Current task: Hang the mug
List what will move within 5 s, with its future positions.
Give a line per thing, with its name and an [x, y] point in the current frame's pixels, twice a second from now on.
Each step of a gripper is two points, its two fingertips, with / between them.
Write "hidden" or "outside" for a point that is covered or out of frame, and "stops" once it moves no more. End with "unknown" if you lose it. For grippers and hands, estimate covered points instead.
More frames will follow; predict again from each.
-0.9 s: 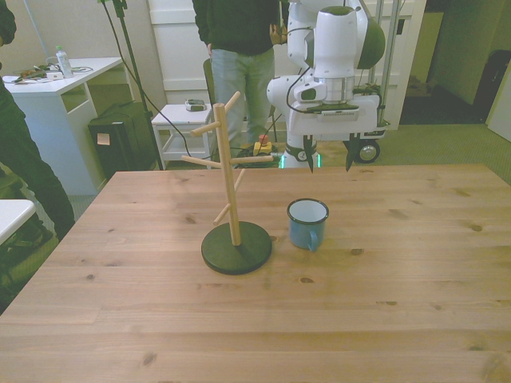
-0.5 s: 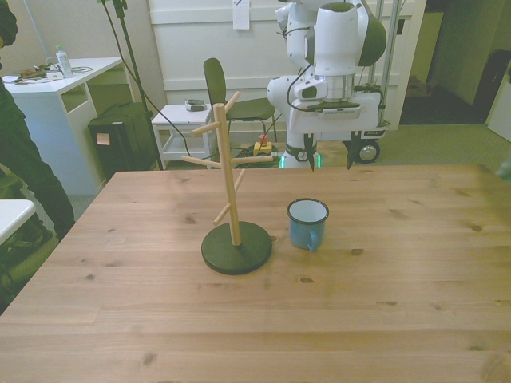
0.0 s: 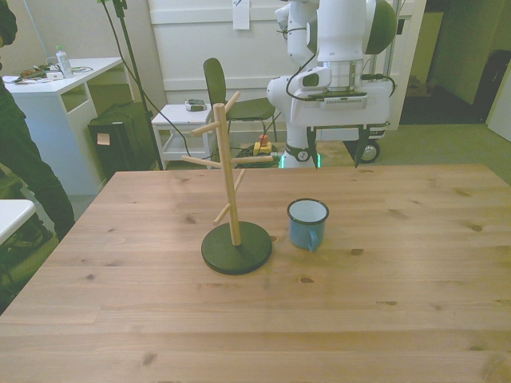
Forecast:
blue enamel mug: [307, 224] [307, 224] [307, 224] [307, 224] [307, 224] [305, 224] [299, 222] [296, 220] [306, 194] [310, 162] [297, 147]
robot gripper: [316, 169]/[356, 168] [307, 187]/[349, 188] [303, 201]/[344, 204] [297, 216]/[338, 221] [300, 220]/[336, 224] [304, 222]/[330, 225] [309, 221]/[320, 224] [311, 220]/[315, 224] [322, 194]/[326, 198] [327, 162]/[331, 165] [313, 147]/[318, 149]

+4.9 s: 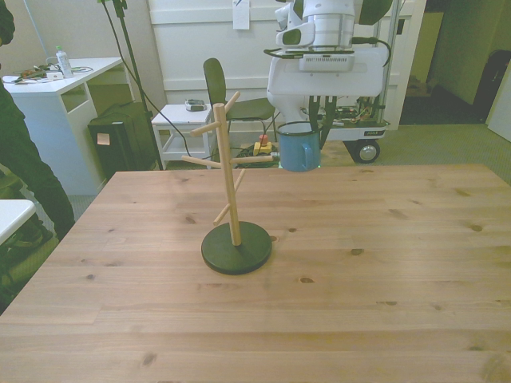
blue enamel mug: [299, 147] [287, 147] [283, 149] [279, 151] [274, 152] [269, 152] [262, 148] [257, 147] [257, 157] [257, 166] [257, 175]
robot gripper: [316, 148]/[321, 149] [303, 147]/[307, 148] [300, 149]/[304, 151] [296, 152]/[301, 153] [290, 153]/[295, 154] [285, 153]/[289, 154] [278, 150]/[283, 152] [272, 149]/[276, 151] [271, 149]/[275, 151] stops

